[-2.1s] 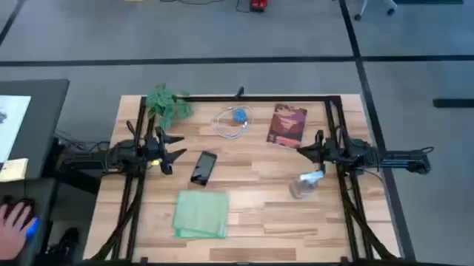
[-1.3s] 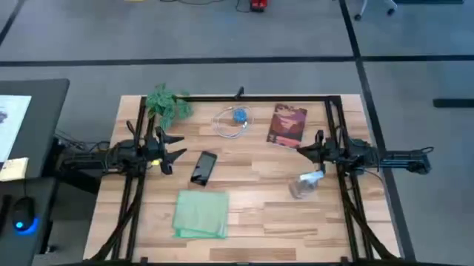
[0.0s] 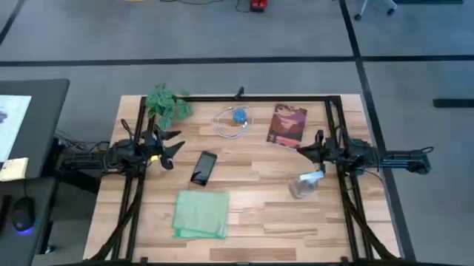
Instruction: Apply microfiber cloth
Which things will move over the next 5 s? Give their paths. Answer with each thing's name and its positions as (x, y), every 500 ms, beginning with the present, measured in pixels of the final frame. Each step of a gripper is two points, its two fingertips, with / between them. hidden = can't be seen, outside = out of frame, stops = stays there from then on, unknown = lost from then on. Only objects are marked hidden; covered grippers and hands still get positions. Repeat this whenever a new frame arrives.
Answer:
green microfiber cloth: (201, 214) (201, 214) (201, 214) (201, 214) (236, 215) (272, 215) (288, 223) (290, 236) (290, 225) stops
left gripper: (181, 132)/(185, 141) (192, 134)/(194, 145) (191, 167)/(190, 178) (203, 196)/(202, 203) (236, 199)/(236, 205) (270, 201)/(270, 207) (290, 209)/(291, 215) (303, 220)/(304, 226) (296, 202)/(295, 210) (282, 204)/(283, 220) (258, 187)/(261, 201)
right gripper: (296, 150)/(297, 149) (296, 150)/(297, 149) (296, 150)/(297, 149) (296, 150)/(297, 149) (296, 150)/(297, 149) (296, 150)/(297, 149) (296, 150)/(297, 149) (296, 150)/(297, 149) (296, 150)/(297, 149) (296, 150)/(297, 149) (308, 145)/(309, 143)

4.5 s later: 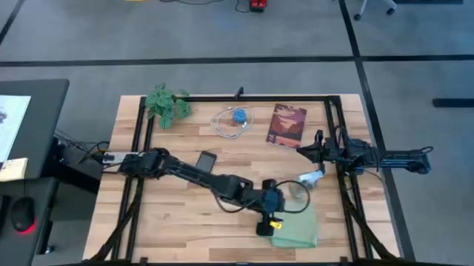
clear spray bottle: (305, 185) (305, 185) (305, 185) (305, 186) (305, 186) (305, 186) (304, 186) (303, 188) (300, 190) (269, 197) (233, 212)
left gripper: (282, 204)/(283, 220) (258, 187)/(261, 201) (248, 180)/(251, 194) (247, 180)/(250, 194) (246, 181)/(248, 195) (244, 181)/(247, 195) (244, 181)/(247, 195) (238, 179)/(242, 193) (232, 176)/(237, 190) (216, 176)/(221, 191) (204, 184)/(208, 201)
right gripper: (296, 150)/(297, 149) (308, 145)/(309, 143) (316, 157)/(316, 149) (320, 179)/(320, 162) (324, 202)/(324, 175) (327, 196)/(326, 182) (322, 193)/(322, 180) (312, 192)/(313, 179) (300, 189)/(302, 178) (263, 192)/(265, 182) (228, 205)/(233, 196)

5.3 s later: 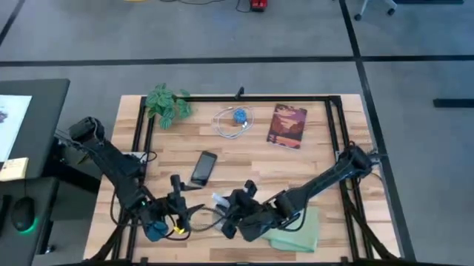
black smartphone: (204, 168) (204, 168) (204, 168) (204, 168) (204, 168) (206, 168) (208, 167) (216, 166) (234, 164) (242, 163) (245, 163)
left gripper: (202, 188)/(205, 205) (207, 202)/(210, 215) (213, 217)/(216, 226) (213, 216)/(215, 223) (209, 204)/(210, 211) (207, 189)/(208, 197) (206, 174)/(205, 184) (209, 165)/(208, 174) (220, 163)/(222, 169) (232, 160)/(234, 167) (237, 159)/(239, 166)
right gripper: (216, 206)/(223, 197) (221, 208)/(228, 199) (226, 210)/(232, 201) (231, 217)/(235, 210) (235, 220)/(237, 216) (241, 201)/(243, 195) (246, 182)/(249, 174) (248, 169)/(251, 162) (245, 168)/(247, 162) (245, 165)/(247, 160) (247, 163)/(249, 158)

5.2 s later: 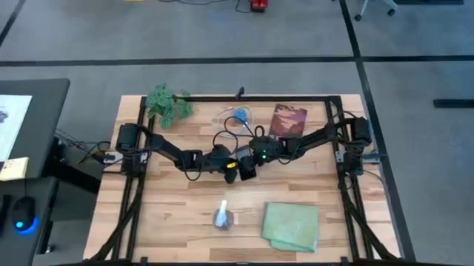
green microfiber cloth: (290, 227) (290, 227) (286, 218) (278, 203) (270, 188) (267, 182) stops
black smartphone: (245, 163) (260, 167) (263, 167) (259, 164) (255, 161) (254, 163) (254, 168) (255, 174) (260, 175) (264, 175) (265, 177)
left gripper: (238, 159)/(239, 166) (221, 160)/(224, 168) (211, 163)/(214, 172) (206, 166)/(209, 177) (200, 169)/(203, 183) (201, 174)/(203, 188) (205, 180)/(207, 194) (210, 186)/(212, 199) stops
right gripper: (247, 163)/(249, 157) (263, 168)/(265, 163) (266, 170)/(268, 165) (261, 168)/(264, 164) (257, 166)/(259, 162) (255, 169)/(258, 165) (256, 175)/(258, 170) (256, 180)/(258, 176) (260, 180)/(262, 175) (265, 179)/(266, 175) (266, 180)/(268, 176)

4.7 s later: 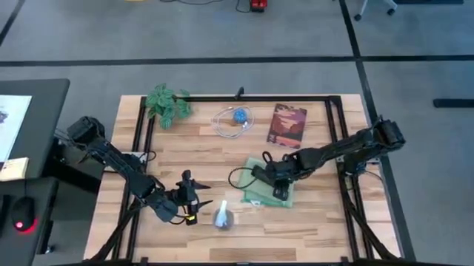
clear spray bottle: (223, 216) (223, 216) (223, 216) (223, 216) (223, 216) (223, 216) (224, 215) (224, 213) (225, 211) (227, 207) (227, 202)
black smartphone: (265, 176) (264, 178) (261, 175) (256, 166) stops
left gripper: (212, 187)/(213, 200) (211, 186)/(212, 200) (210, 192)/(210, 206) (209, 202)/(207, 218) (215, 204)/(214, 223) (221, 205)/(221, 228) (224, 204)/(228, 225) (225, 203)/(230, 222) (225, 202)/(228, 222) (228, 197)/(229, 218) (227, 191)/(229, 211)

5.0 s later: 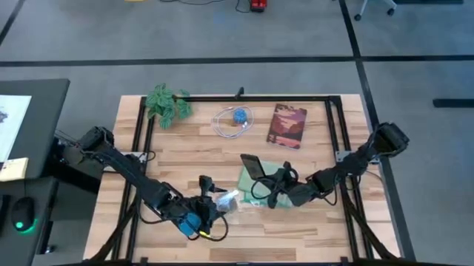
clear spray bottle: (227, 202) (227, 202) (228, 202) (230, 203) (236, 206) (241, 207) (242, 206) (243, 205) (239, 203) (238, 207) (238, 209)
left gripper: (227, 191)/(229, 211) (226, 191)/(227, 211) (221, 191)/(221, 210) (215, 194)/(215, 212) (223, 204)/(222, 224) (232, 202)/(231, 221) (242, 196)/(240, 214) (242, 198)/(239, 211) (239, 197)/(237, 209) (238, 200)/(238, 218) (235, 197)/(233, 217)

